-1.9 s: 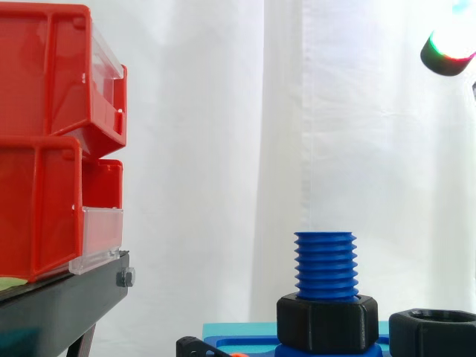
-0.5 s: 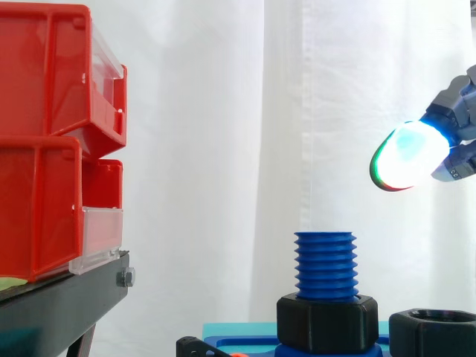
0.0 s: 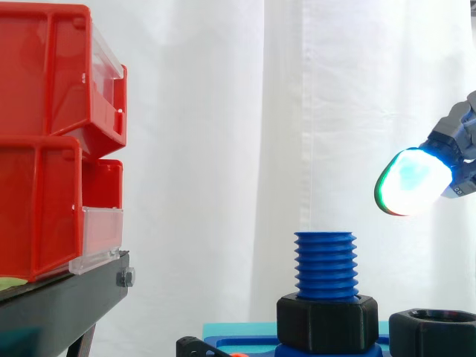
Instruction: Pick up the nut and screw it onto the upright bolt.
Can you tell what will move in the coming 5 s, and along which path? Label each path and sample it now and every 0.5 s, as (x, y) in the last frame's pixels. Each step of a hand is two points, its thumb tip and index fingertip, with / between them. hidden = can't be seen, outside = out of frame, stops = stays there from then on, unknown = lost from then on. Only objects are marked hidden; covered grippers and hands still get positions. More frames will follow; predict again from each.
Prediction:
five-fingered robot hand: (475, 138)/(389, 206) (475, 162)/(390, 228) (475, 176)/(388, 239) (475, 189)/(390, 251) (475, 191)/(379, 250) (475, 193)/(371, 251) (475, 202)/(373, 258) (475, 210)/(377, 264) (475, 217)/(380, 269) (475, 228)/(382, 278) (475, 244)/(380, 292)

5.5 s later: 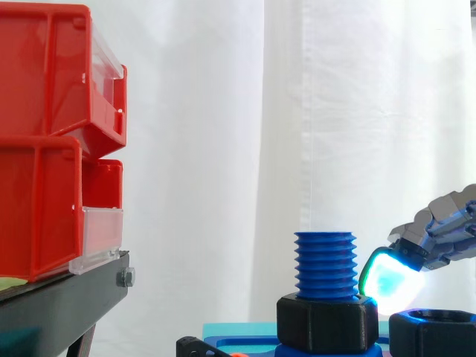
black hex nut: (441, 336) (441, 336) (441, 336) (442, 337) (443, 337) (446, 338) (454, 340) (452, 339) (447, 338) stops
five-fingered robot hand: (475, 260)/(378, 306) (475, 265)/(377, 309) (475, 269)/(382, 313) (475, 275)/(381, 316) (475, 281)/(380, 318) (475, 287)/(381, 322) (475, 292)/(390, 328) (475, 294)/(384, 326) (475, 295)/(375, 323) (475, 299)/(377, 326) (475, 300)/(377, 324)

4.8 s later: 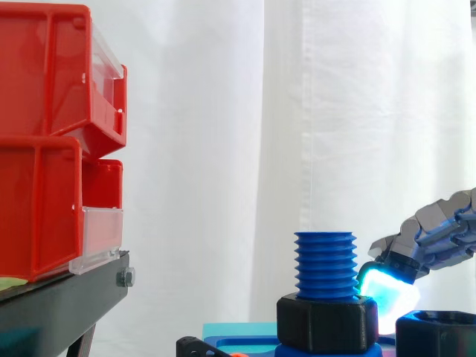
black hex nut: (447, 338) (447, 338) (445, 338) (445, 338) (445, 338) (445, 338) (445, 338) (446, 339) (448, 336) (452, 328) (459, 292)
five-fingered robot hand: (475, 301)/(378, 327) (475, 298)/(375, 321) (475, 311)/(383, 332) (475, 320)/(389, 340) (475, 319)/(389, 339) (475, 316)/(390, 338) (475, 311)/(394, 333) (475, 312)/(401, 334) (475, 309)/(409, 332) (475, 300)/(418, 325) (475, 262)/(425, 293)

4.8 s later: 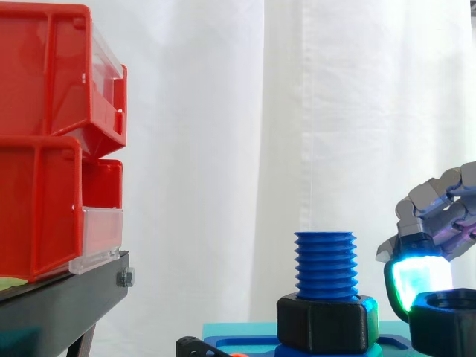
black hex nut: (457, 323) (447, 215) (379, 84) (330, 94) (315, 154) (317, 178) (319, 185) (321, 190) (322, 195) (321, 207) (321, 216)
five-fingered robot hand: (475, 293)/(424, 319) (467, 183)/(412, 228) (419, 44)/(343, 120) (367, 58)/(297, 128) (347, 123)/(287, 178) (349, 149)/(289, 199) (352, 156)/(291, 204) (353, 161)/(292, 208) (355, 167)/(293, 212) (352, 178)/(293, 224) (351, 184)/(291, 229)

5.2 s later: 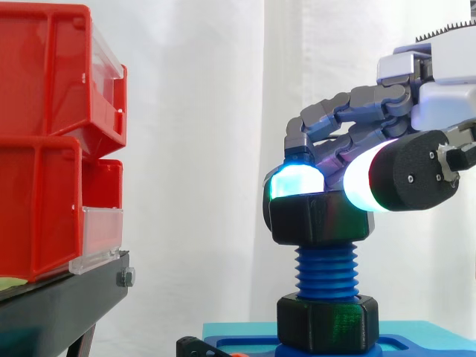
black hex nut: (321, 218) (321, 216) (322, 218) (324, 223) (325, 228) (324, 232) stops
five-fingered robot hand: (351, 184)/(291, 228) (349, 184)/(292, 231) (350, 185)/(293, 232) (352, 190)/(295, 241) (354, 198)/(297, 251) (354, 200)/(292, 249) (352, 200)/(279, 246) (347, 177)/(255, 234) (329, 79)/(243, 216) (332, 51)/(239, 208) (334, 62)/(251, 217)

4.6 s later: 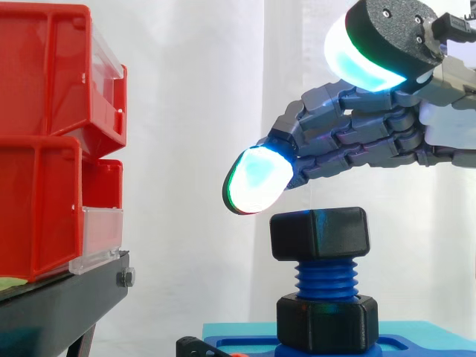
black hex nut: (320, 234) (323, 234) (325, 234) (327, 234) stops
five-fingered robot hand: (332, 47)/(239, 207) (334, 65)/(254, 219) (331, 86)/(266, 226) (328, 107)/(277, 233) (325, 128)/(289, 240) (322, 120)/(265, 227) (320, 112)/(241, 213) (324, 62)/(231, 203) (333, 49)/(235, 210) (336, 77)/(250, 227) (332, 114)/(282, 240)

